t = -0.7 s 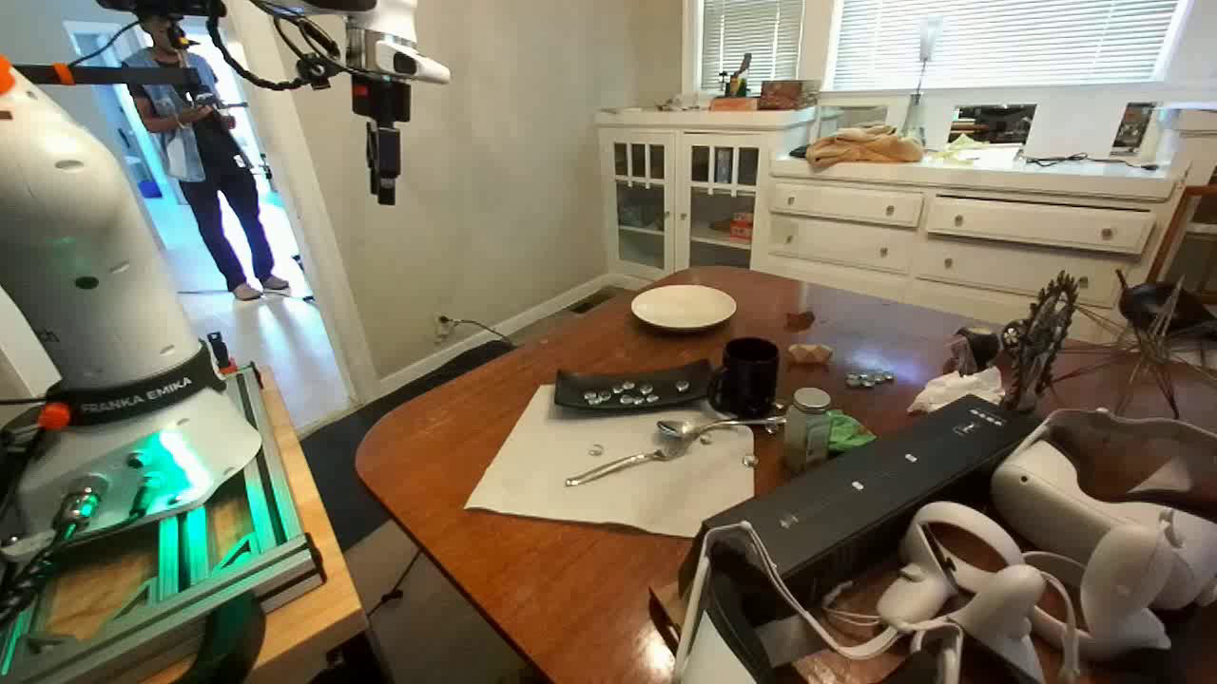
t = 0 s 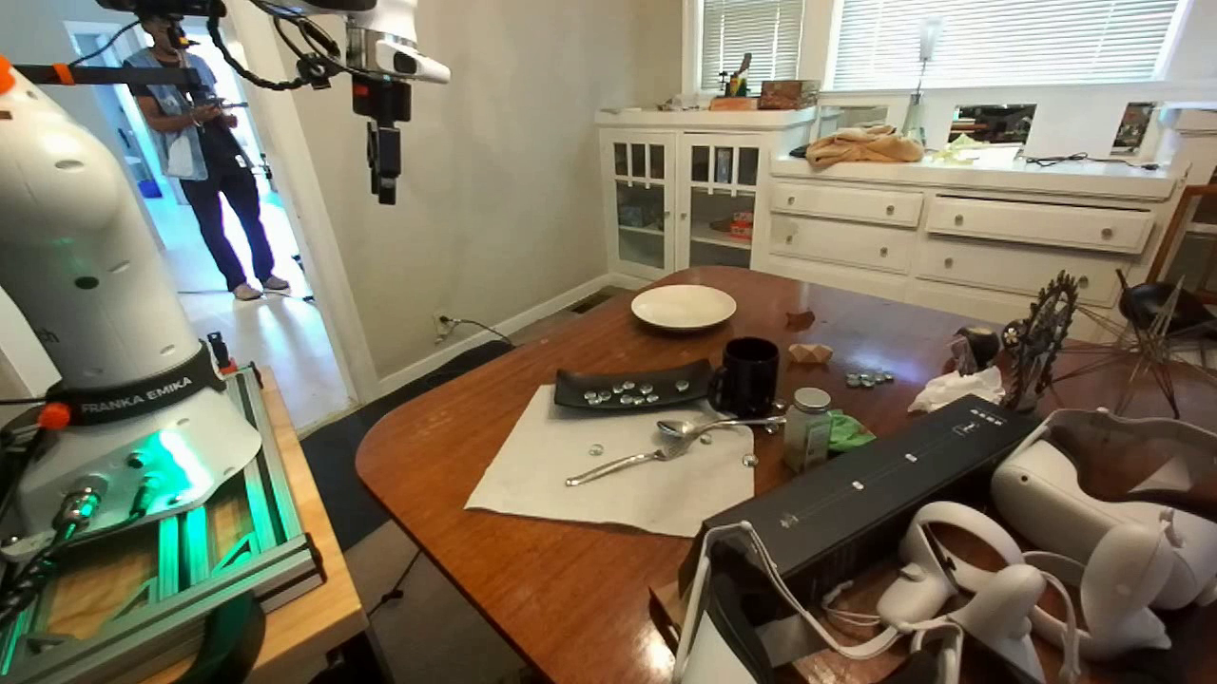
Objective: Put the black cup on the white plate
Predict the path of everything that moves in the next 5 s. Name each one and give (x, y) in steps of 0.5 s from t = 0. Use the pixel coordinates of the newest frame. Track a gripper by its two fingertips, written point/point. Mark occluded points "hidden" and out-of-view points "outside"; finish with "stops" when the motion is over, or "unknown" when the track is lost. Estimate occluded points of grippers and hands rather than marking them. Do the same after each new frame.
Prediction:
gripper: (390, 204)/(381, 195) (457, 218)/(462, 207) (557, 265)/(569, 251) (652, 319)/(669, 304) (680, 350)/(691, 337) (687, 351)/(697, 338) (732, 331)/(724, 306) (716, 329)/(691, 302) (720, 325)/(690, 301) (741, 336)/(706, 315) (756, 361)/(729, 344)

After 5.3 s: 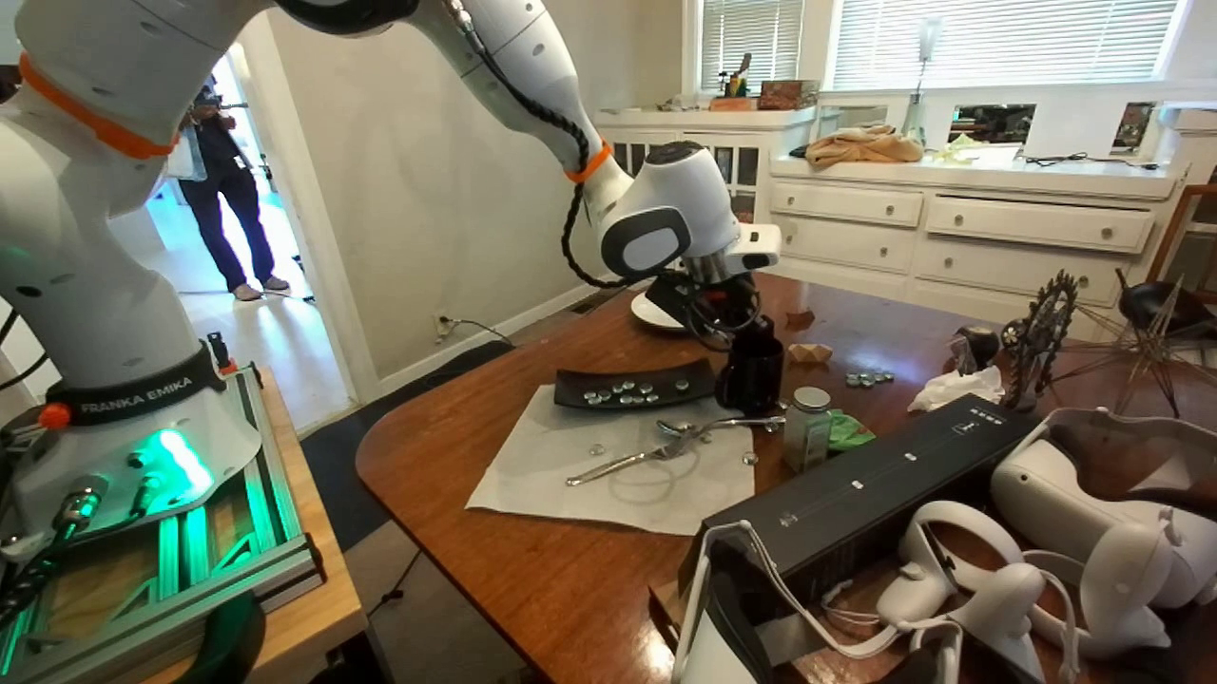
black cup: (753, 378) (773, 367) (752, 319) (745, 293) (736, 277) (716, 277) (695, 277) (678, 279) (672, 282) (677, 289) (681, 295)
gripper: (762, 357)/(747, 348) (765, 342)/(762, 340) (744, 297)/(741, 295) (735, 268)/(732, 266) (721, 256)/(717, 255) (699, 242)/(695, 241) (679, 263)/(675, 262) (664, 270)/(659, 270) (658, 273)/(653, 273) (663, 278)/(658, 278) (666, 284)/(662, 283)

